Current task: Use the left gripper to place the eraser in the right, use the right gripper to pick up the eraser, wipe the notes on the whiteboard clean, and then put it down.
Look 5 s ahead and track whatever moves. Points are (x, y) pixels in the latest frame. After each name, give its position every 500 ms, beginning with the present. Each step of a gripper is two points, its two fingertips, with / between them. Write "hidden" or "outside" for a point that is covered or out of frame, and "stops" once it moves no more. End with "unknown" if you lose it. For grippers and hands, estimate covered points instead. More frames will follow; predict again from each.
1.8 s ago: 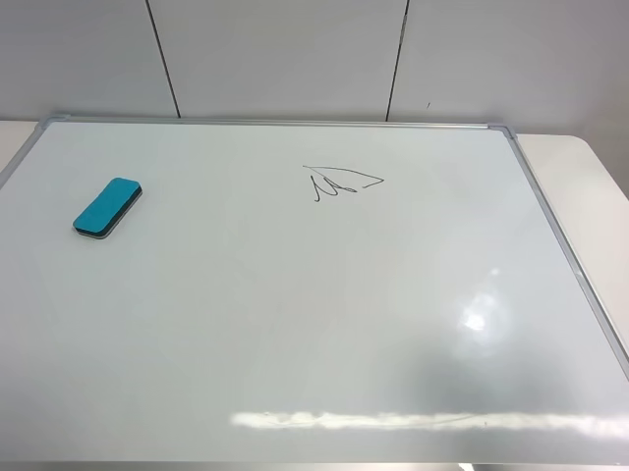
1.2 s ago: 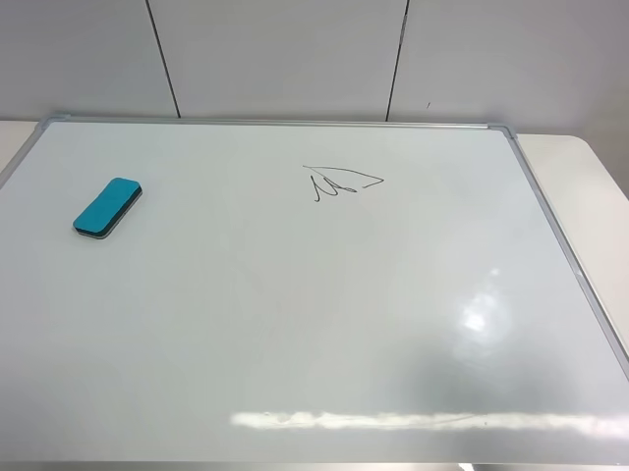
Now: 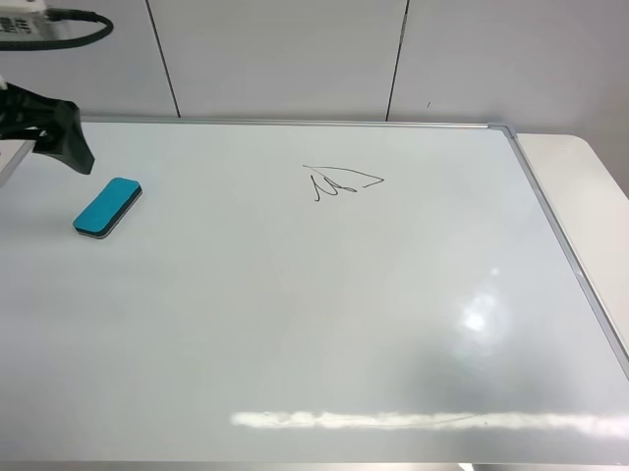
blue whiteboard eraser: (108, 207) (108, 207) (108, 207) (108, 207) (117, 205) (177, 223) (248, 247) (303, 267) (334, 269) (370, 263) (381, 261)
left gripper: (86, 173)/(89, 174) (100, 176)/(104, 176) (99, 198)/(104, 199) (99, 206)/(104, 207) (108, 207)/(113, 208) (168, 225)/(174, 226) (240, 249)/(246, 250) (297, 270)/(303, 270) (329, 272)/(336, 272) (368, 266)/(375, 265) (377, 262)/(383, 261)

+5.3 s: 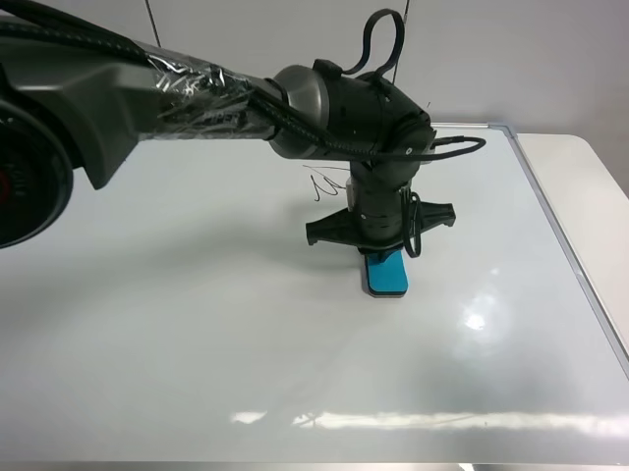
left gripper: (378, 261)/(385, 260) (335, 191)/(349, 193) (284, 134)/(337, 148) (263, 132)/(348, 156) (167, 53)/(253, 54) outside outside outside outside outside outside

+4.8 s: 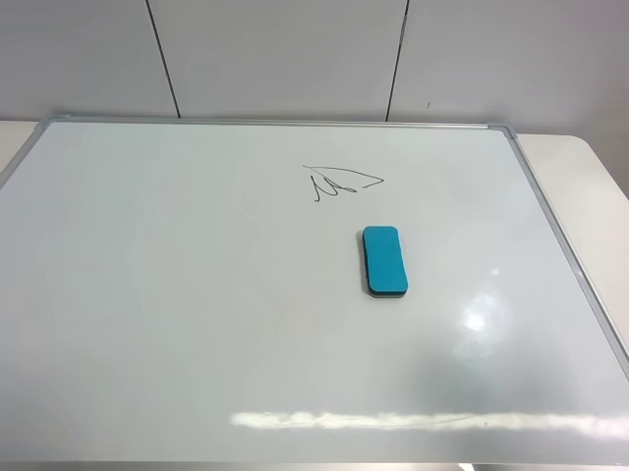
right gripper: outside outside outside outside outside outside outside outside (613, 134)/(627, 130) (572, 158)/(627, 153) (517, 171)/(607, 166)

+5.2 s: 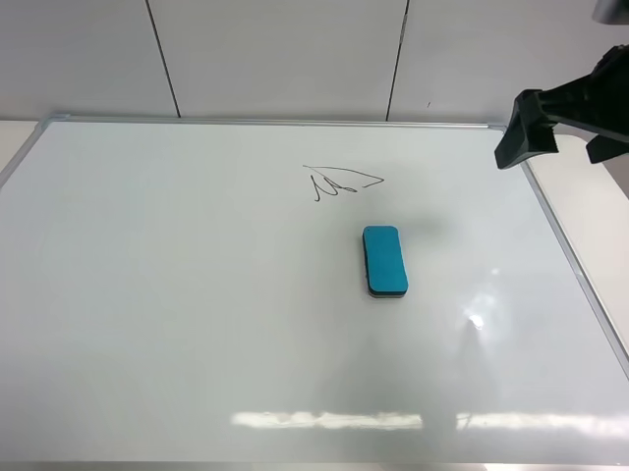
blue whiteboard eraser: (385, 261) (385, 261) (385, 261) (385, 261) (385, 261) (385, 261) (385, 261) (385, 261) (385, 261) (388, 259) (385, 246)
right gripper: (499, 168)/(592, 163) (502, 169)/(595, 164) (505, 202)/(605, 211) (419, 229)/(506, 238) (379, 230)/(464, 228) (363, 233)/(446, 224) (356, 247)/(437, 240) (348, 263)/(428, 260) (349, 271)/(424, 268) (364, 270)/(412, 267) (368, 256)/(404, 254)

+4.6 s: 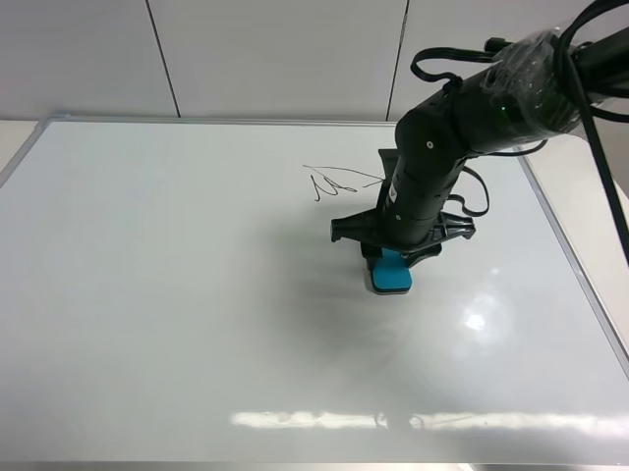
blue whiteboard eraser: (389, 258) (384, 241) (335, 178) (289, 193) (279, 203) (325, 179) (360, 165) (316, 184) (290, 197) (333, 181) (373, 169)
right gripper: (371, 270)/(407, 267) (367, 251)/(402, 249) (320, 186)/(353, 182) (278, 202)/(307, 192) (269, 213)/(298, 201) (315, 188)/(343, 180) (351, 174)/(379, 165) (309, 195)/(334, 181) (282, 206)/(306, 193) (326, 189)/(350, 178) (366, 177)/(390, 166)

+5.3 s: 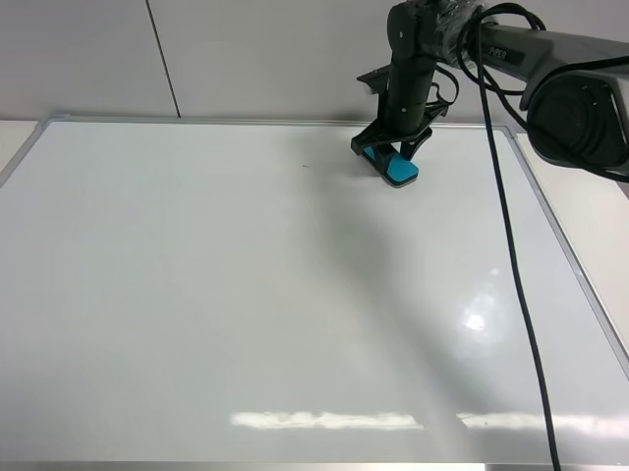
blue whiteboard eraser: (390, 165) (306, 173) (288, 178) (307, 171) (348, 161) (286, 186) (277, 195) (311, 165) (384, 105) (562, 195) (547, 258)
right gripper: (383, 174)/(407, 162) (298, 181)/(323, 170) (279, 185)/(304, 175) (297, 179)/(324, 171) (338, 168)/(366, 161) (277, 195)/(302, 183) (268, 205)/(293, 191) (304, 177)/(331, 161) (374, 118)/(406, 103) (546, 210)/(577, 196) (529, 272)/(567, 262)

